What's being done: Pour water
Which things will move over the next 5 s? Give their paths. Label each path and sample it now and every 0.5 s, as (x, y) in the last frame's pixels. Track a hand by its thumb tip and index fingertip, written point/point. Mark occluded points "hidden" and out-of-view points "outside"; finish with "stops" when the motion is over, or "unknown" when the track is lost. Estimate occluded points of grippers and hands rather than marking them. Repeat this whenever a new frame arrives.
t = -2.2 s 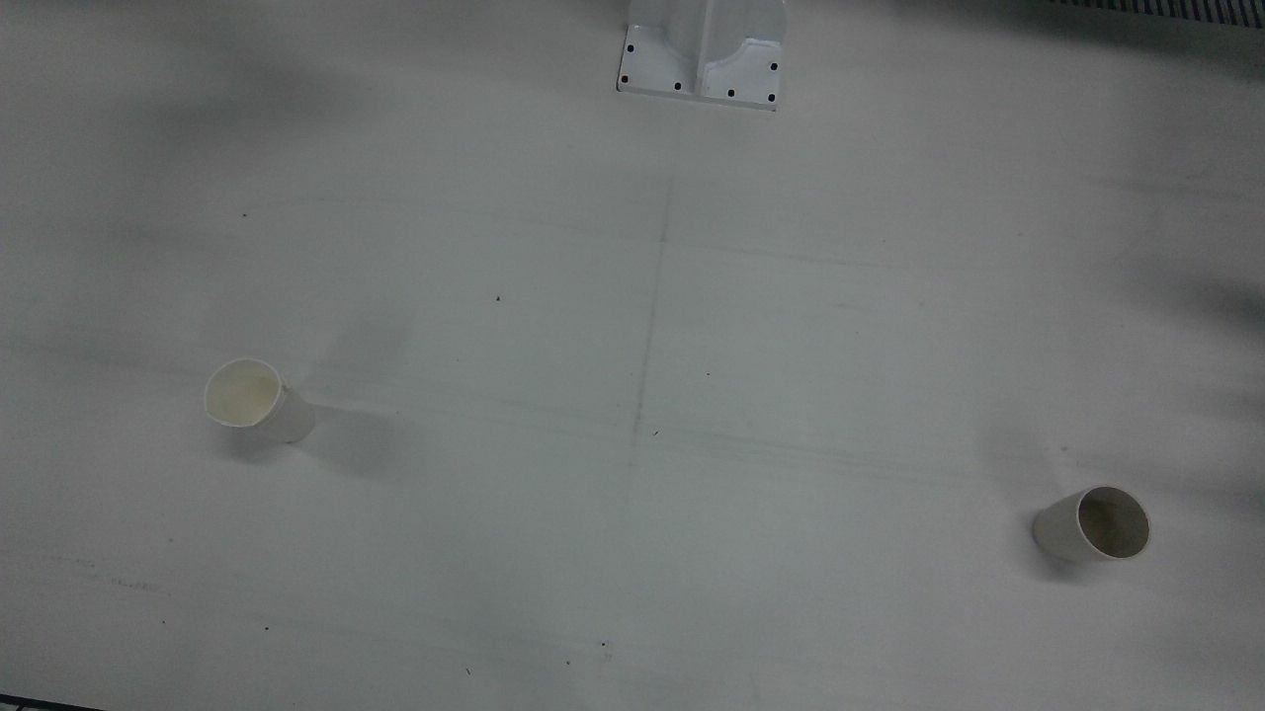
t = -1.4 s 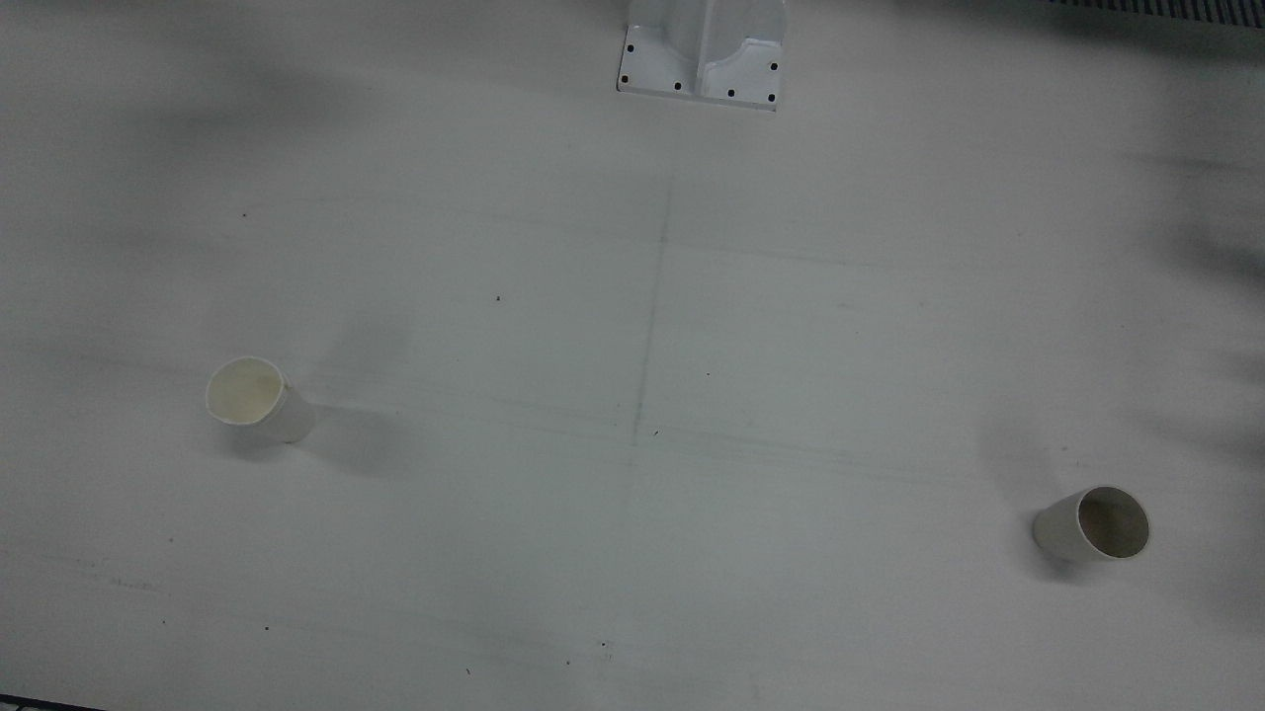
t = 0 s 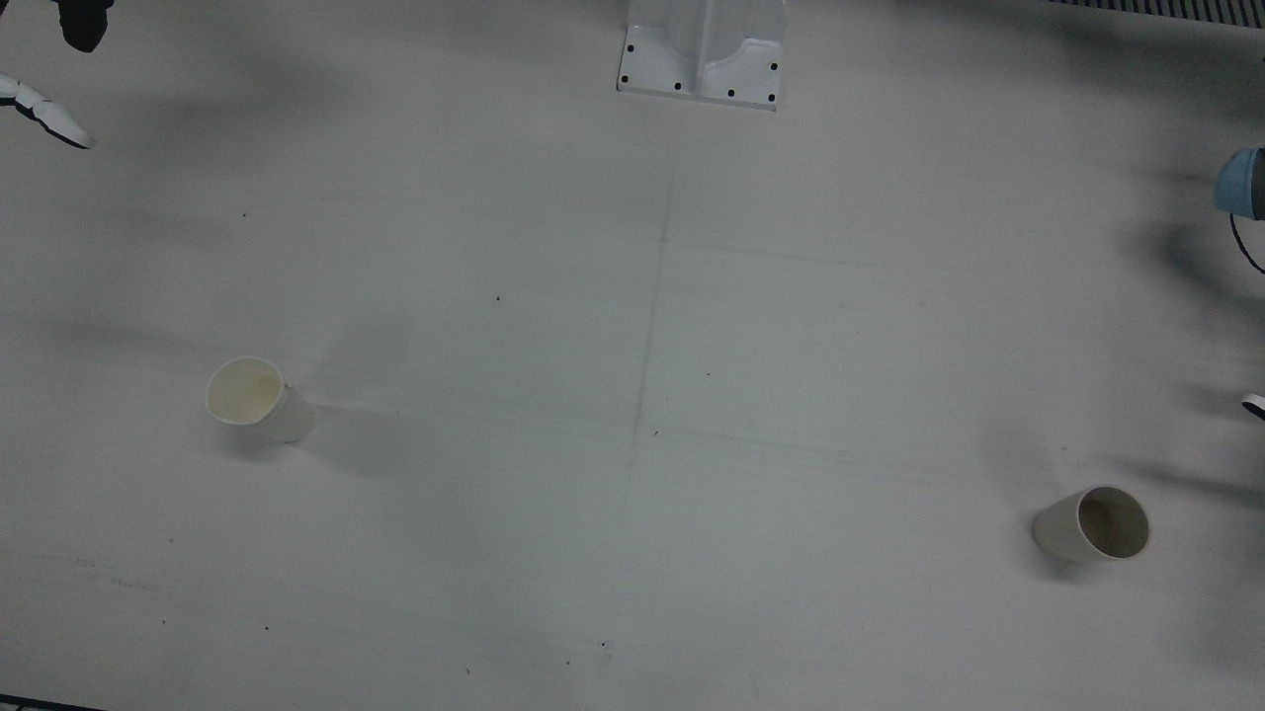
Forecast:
left robot hand: (89, 144)/(0, 247) (83, 155)/(0, 258) (78, 165)/(0, 270) (66, 167)/(0, 273) (53, 167)/(0, 275) (45, 167)/(0, 276) (45, 166)/(0, 275) (45, 165)/(0, 273) (49, 173)/(0, 282) (54, 189)/(0, 299) (78, 225)/(0, 340)
right robot hand: (1243, 401)/(1263, 583) (1191, 421)/(1245, 609) (1139, 441)/(1227, 636) (1104, 443)/(1182, 632) (1071, 444)/(1134, 625) (1049, 450)/(1098, 611) (1048, 466)/(1086, 586) (1046, 481)/(1073, 561) (1048, 487)/(1068, 549) (1053, 486)/(1070, 547) (1055, 479)/(1070, 540)

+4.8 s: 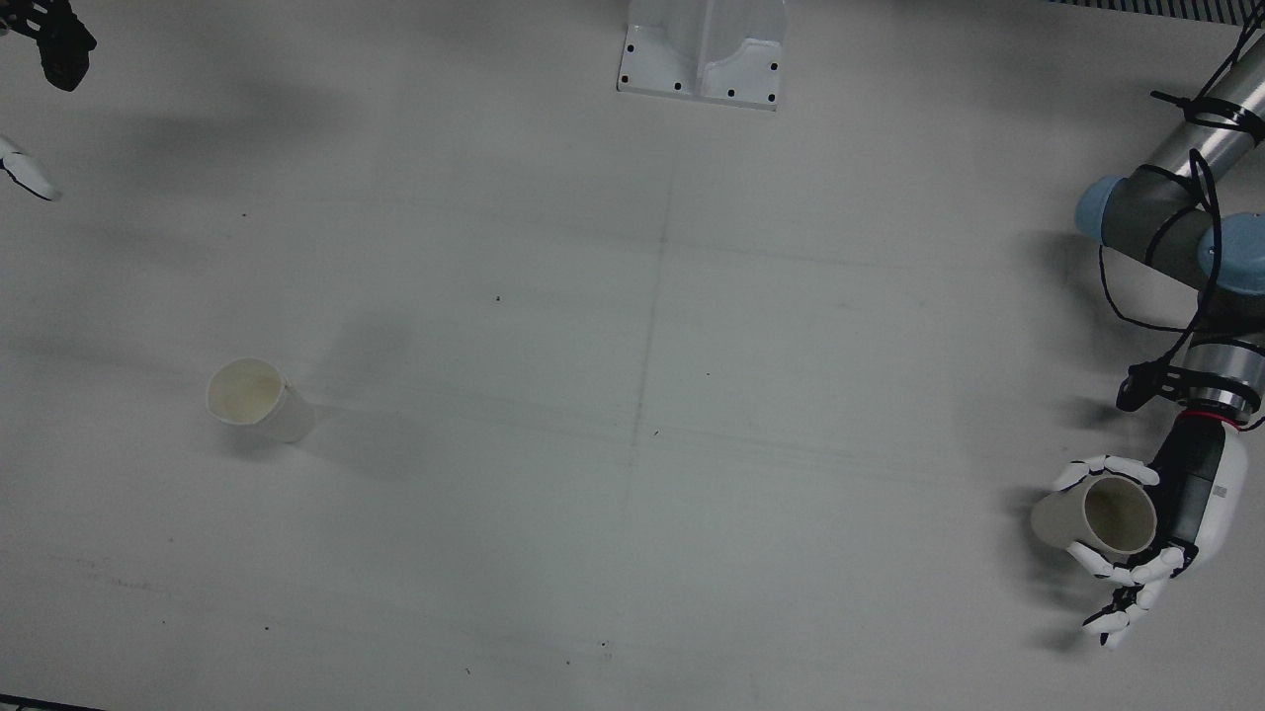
beige paper cup: (1095, 515) (1094, 502) (1093, 489) (1094, 487) (1095, 485) (1096, 480) (1098, 476) (1102, 472) stops
left robot hand: (57, 198)/(0, 308) (99, 254)/(0, 372) (141, 311)/(0, 437) (195, 313)/(46, 442) (231, 310)/(71, 437) (216, 311)/(36, 420) (225, 316)/(36, 410) (264, 326)/(82, 409) (288, 345)/(112, 431) (296, 361)/(125, 455) (300, 366)/(132, 462)
right robot hand: (1056, 486)/(1071, 545) (1054, 472)/(1069, 535) (1052, 457)/(1068, 524) (1053, 455)/(1068, 521) (1054, 453)/(1070, 519) (1055, 449)/(1071, 515) (1057, 445)/(1073, 511) (1060, 440)/(1076, 506) (1057, 436)/(1072, 503) stops

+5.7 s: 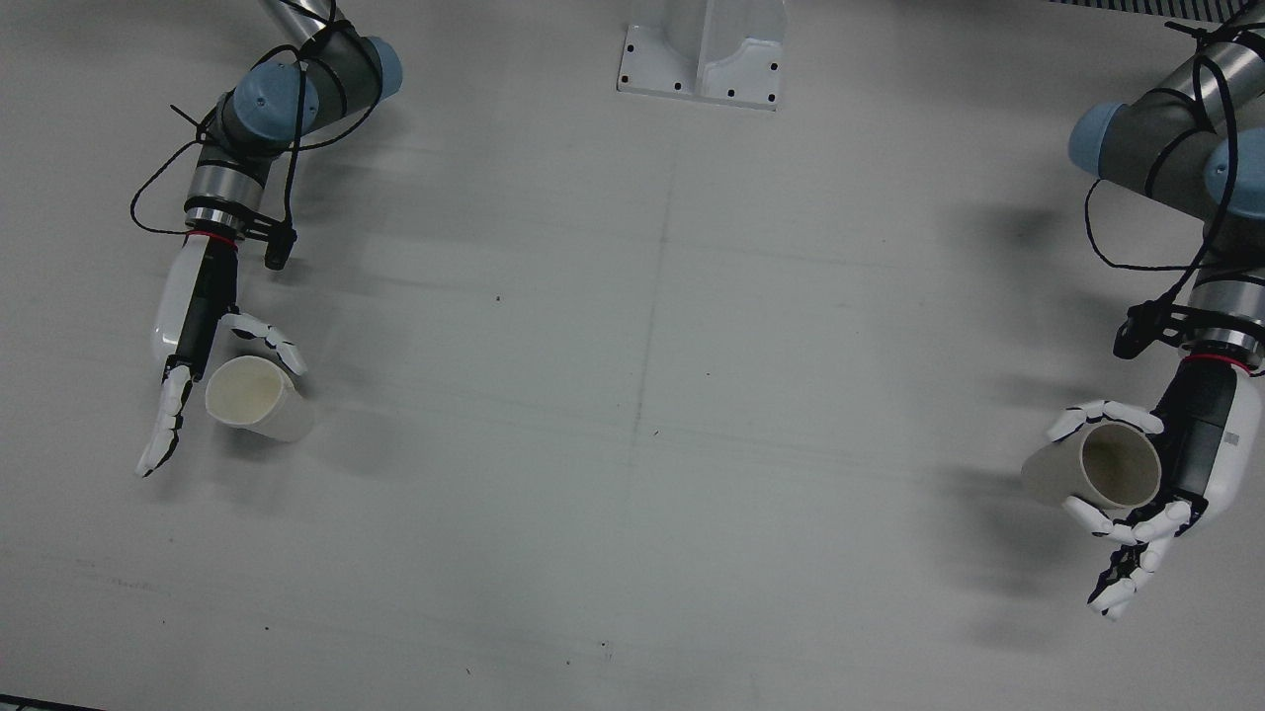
white paper cup: (257, 401) (258, 400) (260, 399) (260, 394) (259, 385) (257, 375) (244, 366) (224, 359) (267, 323) (356, 267) (426, 214)
beige paper cup: (1093, 466) (1092, 465) (1092, 465) (1091, 464) (1091, 464) (1091, 464) (1030, 443) (939, 412) (849, 370) (760, 320) (690, 275)
left robot hand: (304, 371)/(140, 472) (312, 374)/(155, 478) (320, 376)/(170, 484) (323, 376)/(192, 475) (321, 374)/(222, 447) (319, 372)/(253, 418) (310, 368)/(248, 404) (298, 362)/(227, 398) (345, 326)/(269, 359) (437, 268)/(358, 297) (506, 219)/(430, 242)
right robot hand: (1050, 434)/(1065, 500) (1049, 434)/(1065, 499) (1048, 433)/(1064, 498) (1048, 433)/(1063, 498) (1048, 433)/(1063, 498) (1048, 433)/(1063, 498) (989, 411)/(999, 474) (901, 379)/(902, 439) (820, 333)/(809, 393) (744, 277)/(718, 340) (684, 228)/(646, 293)

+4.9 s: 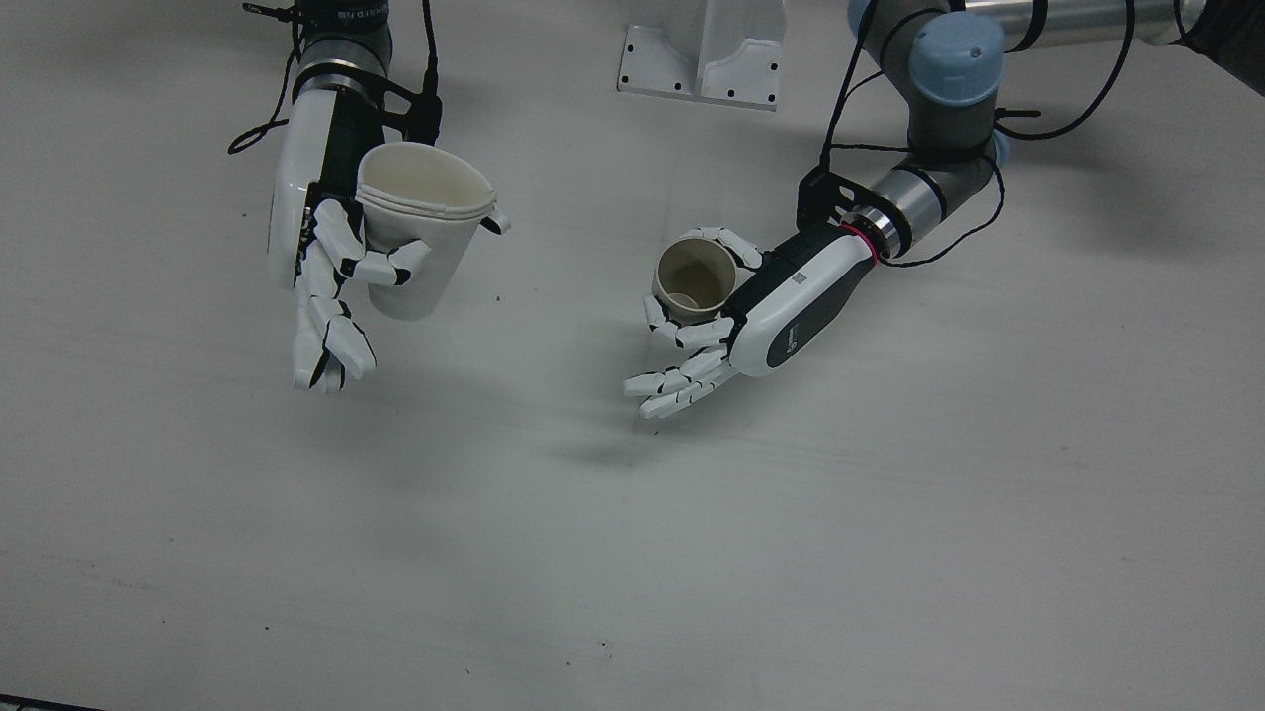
white paper cup: (421, 225) (439, 184) (452, 151) (455, 131) (458, 112) (384, 152) (290, 245) (180, 497) (109, 662) hidden hidden
beige paper cup: (694, 282) (678, 256) (666, 238) (661, 235) (655, 232) (676, 254) (718, 289) (818, 351) (930, 411) (1064, 470) (1194, 527)
left robot hand: (504, 225)/(423, 251) (513, 202)/(450, 216) (519, 180)/(473, 188) (522, 161)/(491, 173) (525, 142)/(509, 159) (453, 177)/(412, 227) (367, 222)/(298, 304) (285, 258)/(205, 345) (228, 278)/(142, 367) (220, 270)/(134, 356) (212, 263)/(127, 345)
right robot hand: (688, 235)/(650, 300) (674, 209)/(633, 273) (666, 192)/(621, 256) (665, 189)/(616, 252) (664, 186)/(612, 249) (677, 208)/(632, 273) (707, 243)/(673, 309) (790, 310)/(775, 373) (890, 376)/(892, 437) (1022, 440)/(1037, 500) (1151, 502)/(1179, 561)

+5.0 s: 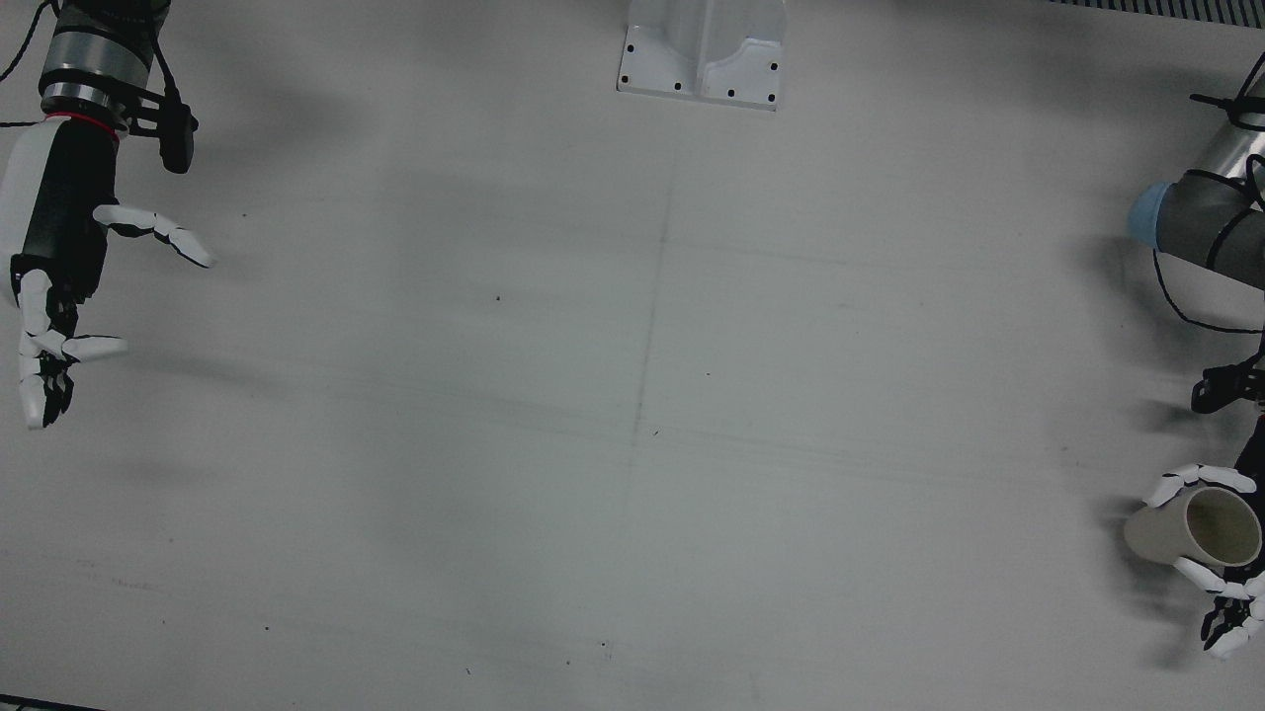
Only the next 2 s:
beige paper cup: (1194, 527) (1209, 522) (1224, 516) stops
right robot hand: (1150, 502)/(1178, 561) (1166, 496)/(1196, 555) (1181, 490)/(1214, 550) (1185, 466)/(1233, 564) (1189, 441)/(1252, 580)

